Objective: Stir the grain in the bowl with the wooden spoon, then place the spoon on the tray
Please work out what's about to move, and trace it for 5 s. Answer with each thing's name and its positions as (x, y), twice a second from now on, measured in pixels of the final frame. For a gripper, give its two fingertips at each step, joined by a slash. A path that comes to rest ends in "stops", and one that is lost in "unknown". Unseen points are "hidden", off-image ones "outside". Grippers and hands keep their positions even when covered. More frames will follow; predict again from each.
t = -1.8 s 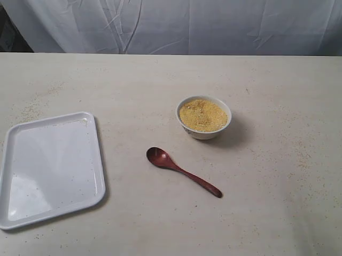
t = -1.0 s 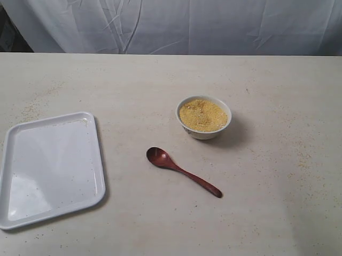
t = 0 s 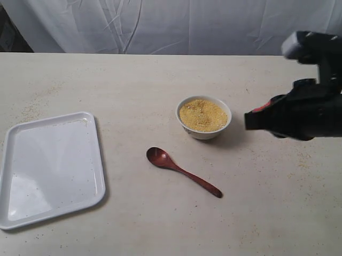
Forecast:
dark red wooden spoon: (183, 171) (183, 171) (183, 171) (217, 120) (235, 96) (229, 112) (232, 118) (232, 110) (235, 110) (237, 111) (232, 119)
robot's right gripper: (253, 115)/(253, 115) (198, 169)/(199, 168) (179, 192)/(200, 171) (209, 81)/(213, 76) (239, 110)/(242, 105) (231, 119)/(233, 114) (235, 131)/(236, 125) (235, 121)/(236, 115) (246, 104)/(247, 98) (244, 118)/(244, 112) (239, 126)/(239, 120)

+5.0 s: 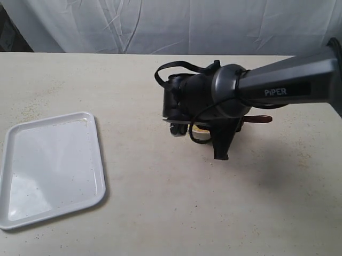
dark red wooden spoon: (232, 119) hidden hidden (235, 115) hidden hidden (199, 96) (81, 131) (50, 159) (45, 169) (45, 169)
robot's right gripper: (239, 126)/(239, 120) (242, 106)/(242, 100) (249, 113)/(249, 107) (235, 124)/(235, 118) (232, 115)/(232, 109) (234, 108)/(233, 101) (188, 100)/(191, 94) (68, 145)/(73, 142) (43, 173)/(65, 159) (71, 70)/(76, 66) (247, 188)/(251, 182)

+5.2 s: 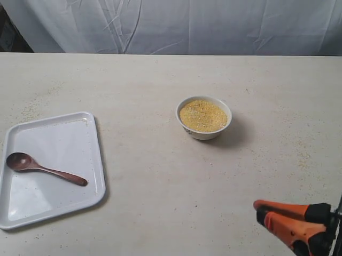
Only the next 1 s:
robot's right gripper: (259, 218)/(262, 213) outside outside

